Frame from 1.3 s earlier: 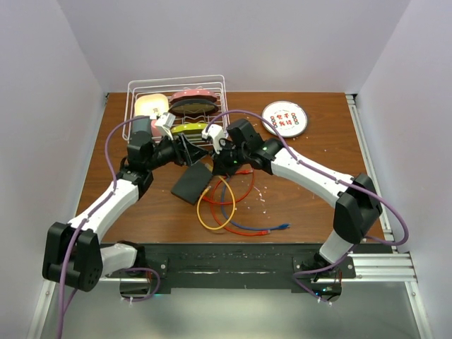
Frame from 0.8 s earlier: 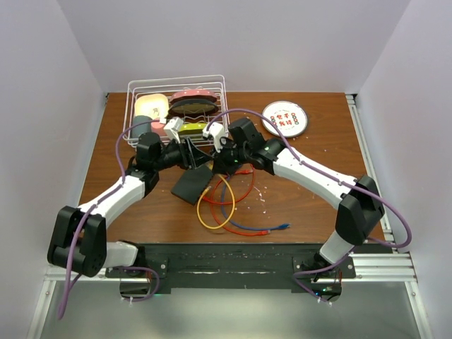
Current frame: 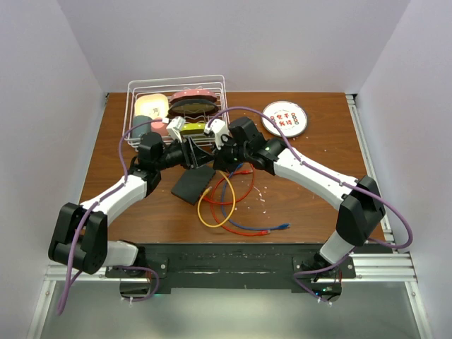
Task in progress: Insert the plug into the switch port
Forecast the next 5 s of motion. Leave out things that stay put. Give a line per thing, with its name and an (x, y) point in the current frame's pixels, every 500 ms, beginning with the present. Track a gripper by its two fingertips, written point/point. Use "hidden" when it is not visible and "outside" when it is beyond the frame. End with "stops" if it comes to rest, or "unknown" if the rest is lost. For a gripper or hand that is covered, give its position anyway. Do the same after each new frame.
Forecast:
robot's right gripper: (215, 166)/(215, 165) (212, 165)/(219, 158) (210, 160)/(222, 149) (209, 163)/(217, 155) (207, 164)/(212, 159) (209, 162)/(210, 162) (208, 165)/(212, 161) (210, 164)/(210, 164) (209, 165)/(213, 161) stops

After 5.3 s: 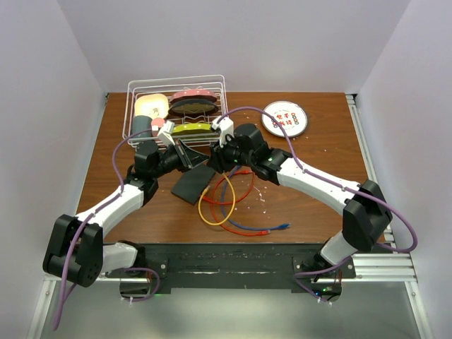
yellow ethernet cable: (216, 196) (216, 196) (215, 196) (234, 182) (247, 180) (220, 211) (215, 214) (213, 213) (210, 211) (208, 211) (208, 214)
red ethernet cable: (233, 206) (233, 206) (233, 206) (233, 206) (232, 207) (231, 209) (230, 209) (229, 209) (226, 208) stops
robot's left gripper: (208, 156)/(208, 156) (207, 156)/(207, 156) (206, 157)/(209, 156) (190, 152)/(203, 148) (175, 155)/(190, 150) (174, 161)/(186, 157) (181, 163)/(191, 160) (183, 165)/(191, 163) (181, 165)/(190, 163) (178, 168)/(187, 165) (179, 168)/(186, 165)
robot's right gripper: (207, 164)/(212, 159) (208, 165)/(212, 162) (210, 164)/(210, 163) (247, 144)/(247, 144) (252, 141)/(252, 141) (219, 191)/(219, 191) (213, 194)/(213, 194) (212, 192)/(212, 192) (208, 190)/(209, 189) (208, 190)/(208, 189) (206, 193)/(206, 193)

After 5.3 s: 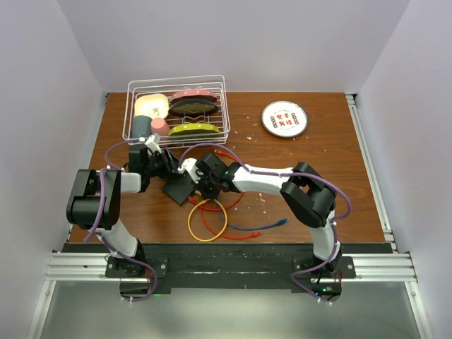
robot's left gripper: (180, 168)/(186, 166) (178, 170)/(186, 167) (178, 172)/(185, 169) (178, 172)/(184, 170) (176, 174)/(182, 171) (174, 177)/(181, 174) (173, 183)/(178, 180) (174, 181)/(179, 179) (177, 180)/(181, 178) stops

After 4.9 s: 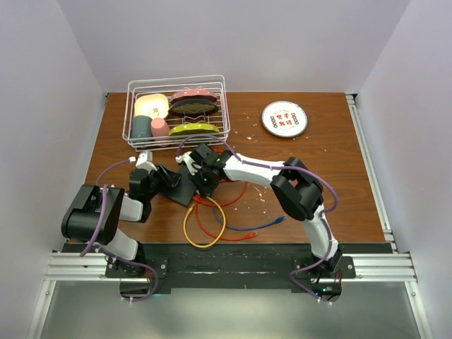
blue ethernet cable: (239, 206) (239, 206) (239, 206) (239, 206) (241, 204) (267, 175) (303, 135) (301, 138) (268, 178) (250, 198) (251, 197)
robot's left gripper: (177, 177)/(182, 175) (174, 177)/(188, 173) (170, 176)/(185, 172) (169, 176)/(183, 172) (169, 177)/(183, 173) (169, 177)/(183, 173) (168, 177)/(183, 172) (173, 172)/(187, 169) (186, 167)/(196, 166) (202, 171)/(204, 171) (203, 172)/(205, 172)
robot's right gripper: (201, 195)/(201, 194) (192, 198)/(197, 191) (185, 187)/(199, 173) (208, 168)/(222, 162) (213, 181)/(218, 180) (226, 151)/(226, 151) (301, 99)/(301, 99) (252, 137)/(252, 137) (220, 204)/(220, 204) (214, 198)/(214, 198) (216, 193)/(216, 193)

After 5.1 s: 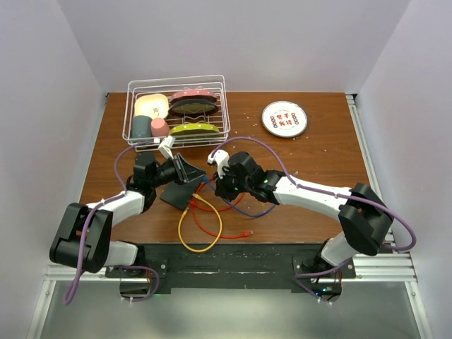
blue ethernet cable: (251, 197) (250, 196) (250, 196) (249, 195) (247, 195) (246, 194) stops
robot's left gripper: (204, 172)/(205, 172) (204, 172)/(205, 172) (204, 172)/(204, 172) (204, 171)/(204, 171) (184, 168)/(196, 164) (175, 171)/(188, 166) (173, 171)/(186, 166) (175, 170)/(185, 167) stops
robot's right gripper: (216, 193)/(216, 193) (204, 188)/(213, 177) (203, 183)/(208, 178) (205, 180)/(206, 179) (206, 182)/(207, 181) (202, 188)/(203, 187) (206, 193)/(207, 192) (204, 192)/(205, 191) stops

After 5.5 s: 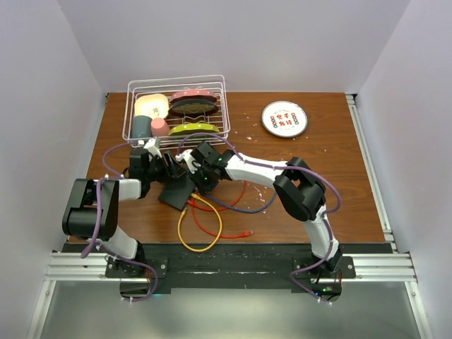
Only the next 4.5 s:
robot's left gripper: (176, 172)/(185, 170) (177, 173)/(186, 171) (177, 174)/(184, 173) (176, 175)/(183, 174) (176, 176)/(183, 174) (178, 172)/(184, 170) (177, 176)/(184, 174) (173, 176)/(182, 173) (167, 175)/(180, 171) (188, 162)/(201, 163)
robot's right gripper: (201, 192)/(202, 191) (201, 192)/(202, 191) (201, 192)/(201, 191) (199, 192)/(200, 191) (199, 192)/(200, 191) (198, 191)/(199, 191) (198, 191)/(199, 190) (193, 190)/(199, 184) (197, 160)/(217, 148) (236, 159)/(257, 156)

